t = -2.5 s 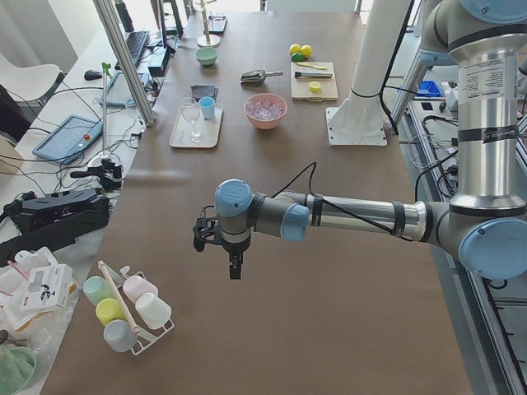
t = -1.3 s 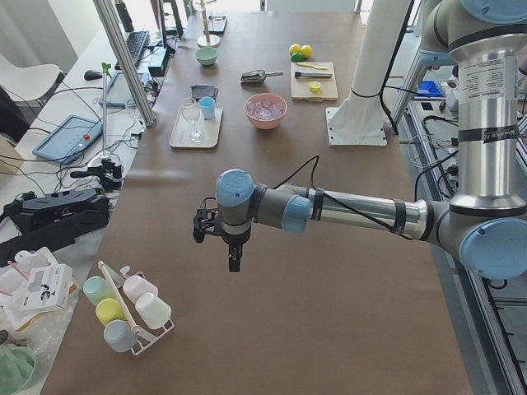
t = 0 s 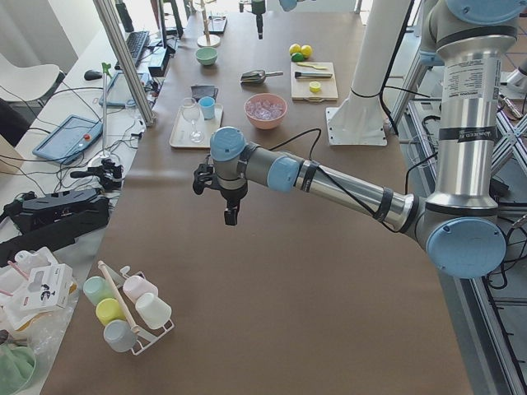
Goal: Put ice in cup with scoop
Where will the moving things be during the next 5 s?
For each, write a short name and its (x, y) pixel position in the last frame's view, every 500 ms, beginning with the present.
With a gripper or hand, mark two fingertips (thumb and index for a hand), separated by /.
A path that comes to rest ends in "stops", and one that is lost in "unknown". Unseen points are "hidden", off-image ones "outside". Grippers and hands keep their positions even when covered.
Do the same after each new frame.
human hand: outside outside outside outside outside outside outside outside (489, 178)/(479, 182) outside (460, 151)/(464, 153)
robot's left gripper: (233, 222)/(240, 198) (230, 190)/(244, 170) (238, 173)/(255, 158) (240, 166)/(259, 152) (244, 155)/(263, 145) (251, 149)/(270, 141) (250, 142)/(270, 142) (253, 141)/(272, 143) (253, 139)/(272, 141) (251, 135)/(270, 138) (245, 133)/(264, 136)
robot's right gripper: (261, 35)/(260, 28) (262, 45)/(261, 38) (261, 47)/(261, 39) (270, 59)/(269, 50) (277, 70)/(275, 61) (277, 73)/(276, 63) (276, 76)/(275, 67) stops

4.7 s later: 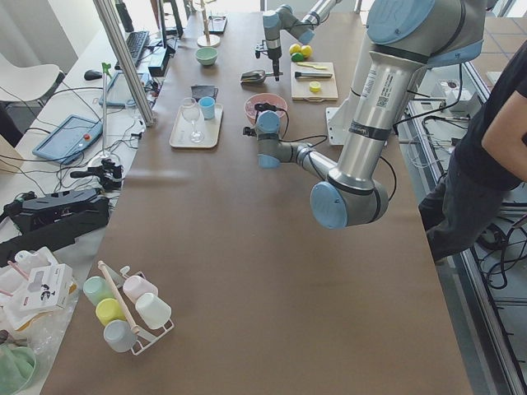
metal scoop: (258, 77) (258, 77) (258, 77) (258, 76) (255, 67) (250, 56) (246, 48) (256, 54) (267, 59) (274, 65) (278, 71)
human hand: outside (460, 151)/(464, 153) (458, 184)/(462, 188) (464, 187)/(471, 191) (464, 184)/(469, 188) (474, 192)/(478, 197) (484, 198)/(488, 203) (468, 155)/(471, 161) (451, 113)/(454, 118) (442, 89)/(445, 94) outside
robot's right gripper: (277, 77)/(277, 69) (277, 77)/(277, 70) (277, 76)/(277, 74) (277, 76)/(277, 74) (278, 69)/(277, 67) (268, 51)/(267, 49) (266, 42)/(264, 41) (273, 42)/(271, 41) (287, 46)/(284, 44) (297, 47)/(294, 46) (300, 53)/(298, 51)

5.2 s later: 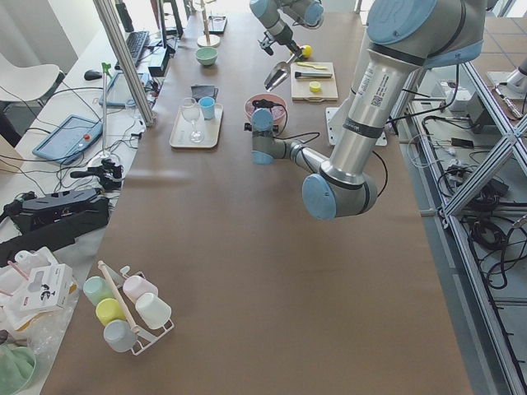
metal scoop: (279, 73) (279, 78) (279, 82) (279, 87) (278, 90) (276, 93) (274, 96) (272, 98) stops
robot's right gripper: (302, 55)/(300, 53) (305, 62)/(303, 60) (301, 63)/(298, 61) (299, 64)/(296, 62) (297, 64)/(295, 62) (295, 68)/(292, 65) (293, 73)/(290, 71) (291, 77)/(288, 75) (288, 81)/(285, 79) (286, 84)/(282, 82) (284, 86)/(280, 84)

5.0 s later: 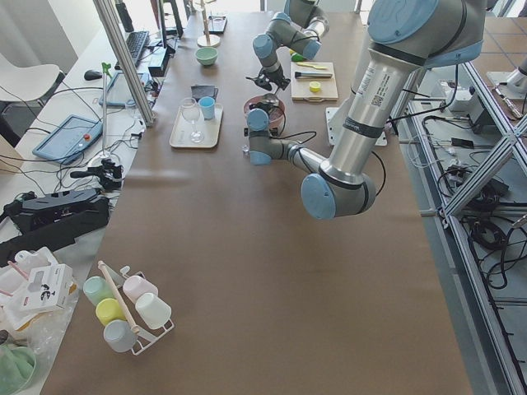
metal scoop: (269, 101) (269, 100) (269, 99) (271, 98) (273, 93) (276, 88) (270, 80) (260, 71) (249, 61) (242, 59) (236, 63)
robot's left gripper: (252, 135)/(271, 135) (252, 134)/(271, 135) (253, 134)/(271, 134) (253, 134)/(271, 134) (253, 135)/(272, 135) (253, 134)/(272, 134) (254, 133)/(272, 133) (253, 133)/(272, 132) (253, 134)/(272, 133) (248, 139)/(267, 138) (238, 153)/(258, 150)
robot's right gripper: (284, 85)/(281, 84) (283, 85)/(280, 83) (283, 87)/(279, 85) (284, 85)/(280, 84) (286, 81)/(283, 80) (288, 78)/(284, 77) (289, 73)/(285, 72) (281, 65)/(278, 64) (273, 60)/(271, 58) (264, 60)/(264, 57) (264, 65)/(263, 63)

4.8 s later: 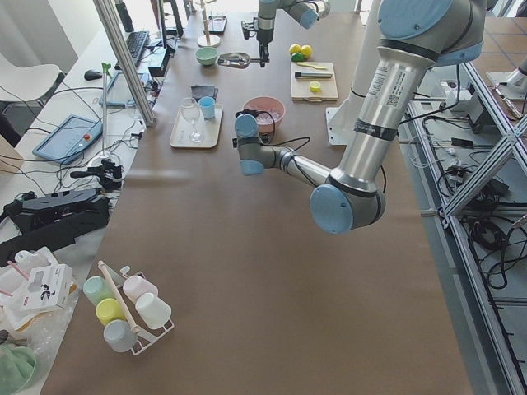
metal scoop: (238, 60) (233, 68) (229, 76) (227, 82) (230, 85) (225, 82) (223, 81) (224, 80) (227, 79) (232, 74) (236, 69)
robot's left gripper: (242, 146)/(262, 144) (235, 167)/(256, 163) (228, 191)/(251, 187) (225, 227)/(248, 217) (223, 258)/(246, 243) (230, 288)/(250, 267) (233, 286)/(245, 258) (244, 278)/(247, 248) (249, 286)/(251, 257) (250, 292)/(251, 262) (250, 292)/(251, 262)
robot's right gripper: (262, 63)/(261, 61) (265, 69)/(264, 67) (256, 75)/(255, 73) (250, 78)/(250, 76) (253, 78)/(254, 76) (251, 75)/(252, 73) (246, 71)/(248, 70) (248, 71)/(250, 70) (249, 71)/(250, 69) (253, 68)/(253, 67) (262, 62)/(262, 60)

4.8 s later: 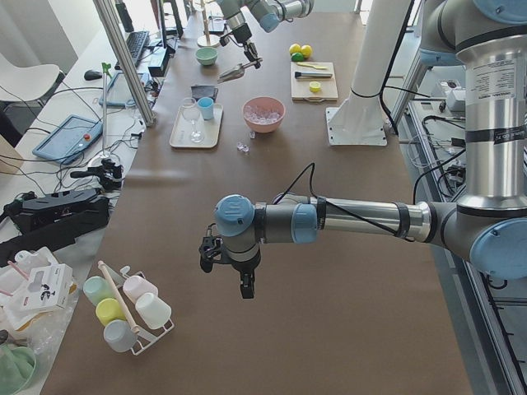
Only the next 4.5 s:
metal scoop: (235, 72) (239, 64) (242, 55) (249, 59) (256, 64) (260, 68) (260, 72) stops
robot's right gripper: (258, 64)/(259, 63) (264, 56)/(264, 54) (267, 53)/(266, 51) (274, 53)/(274, 51) (280, 61)/(280, 59) (281, 71)/(281, 68) (281, 74)/(281, 71) (280, 75)/(280, 73) (281, 77)/(280, 70) (280, 77)/(280, 68)

